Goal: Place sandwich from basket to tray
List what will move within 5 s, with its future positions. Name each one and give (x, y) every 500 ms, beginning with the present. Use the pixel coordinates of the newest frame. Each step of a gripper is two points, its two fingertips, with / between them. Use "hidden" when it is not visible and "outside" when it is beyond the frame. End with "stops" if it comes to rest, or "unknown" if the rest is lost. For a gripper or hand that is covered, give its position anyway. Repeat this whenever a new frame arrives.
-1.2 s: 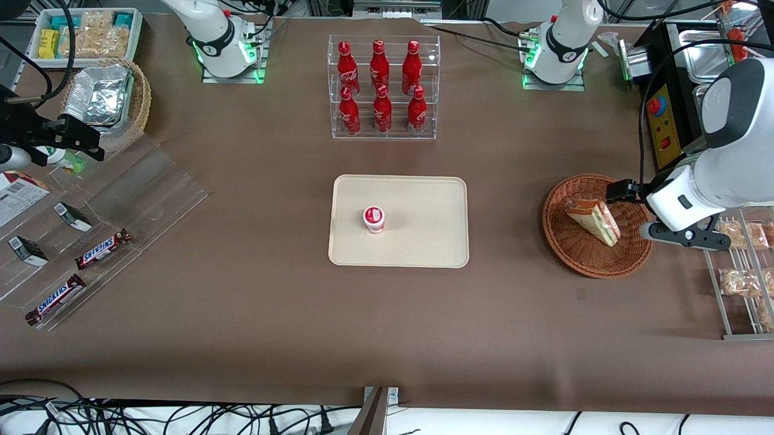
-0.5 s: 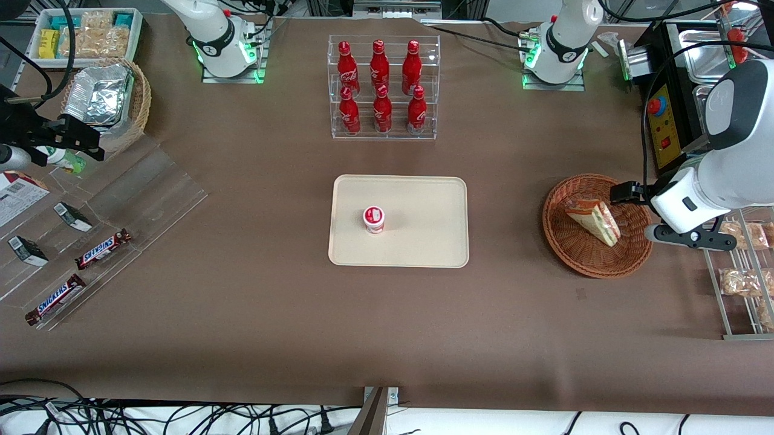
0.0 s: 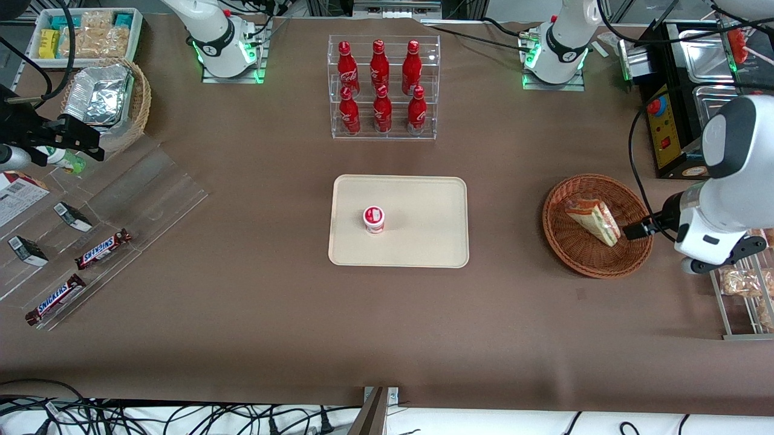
wrapped triangular sandwich: (595, 221) (595, 221) (595, 221) (595, 221) (595, 221) (595, 221) (589, 221) (583, 221) (559, 220) (501, 216) (479, 219)
gripper: (628, 230)/(667, 214) (614, 246)/(641, 222) (598, 239)/(620, 214) (592, 228)/(614, 203) (585, 225)/(605, 201) (586, 222)/(601, 204) (590, 218)/(599, 207) (589, 213)/(601, 204) (555, 203)/(572, 196) (488, 199)/(504, 196) (452, 195)/(468, 193)

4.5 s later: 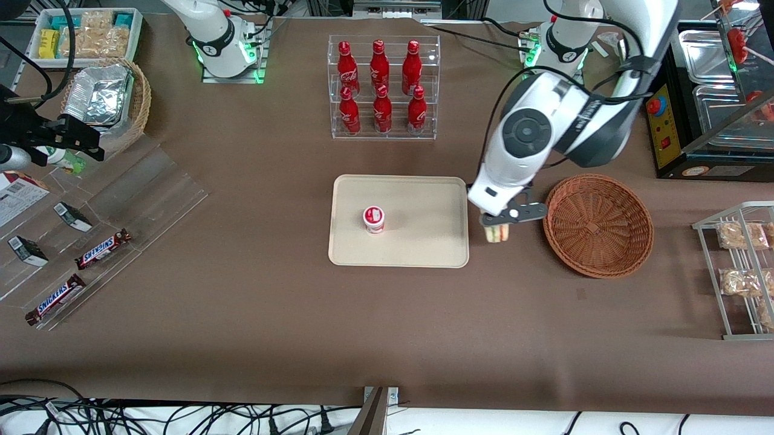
wrapped triangular sandwich: (497, 216) (478, 219) (459, 221) (440, 224) (435, 222) stops
gripper: (485, 198)/(501, 195) (451, 196)/(466, 194) (434, 205)/(448, 203) (430, 209)/(444, 207) (425, 206)/(439, 205) (424, 207)/(439, 206) (424, 207)/(441, 206) (422, 210)/(455, 206) (446, 213)/(483, 204) (496, 214)/(539, 207) (567, 205)/(614, 203)

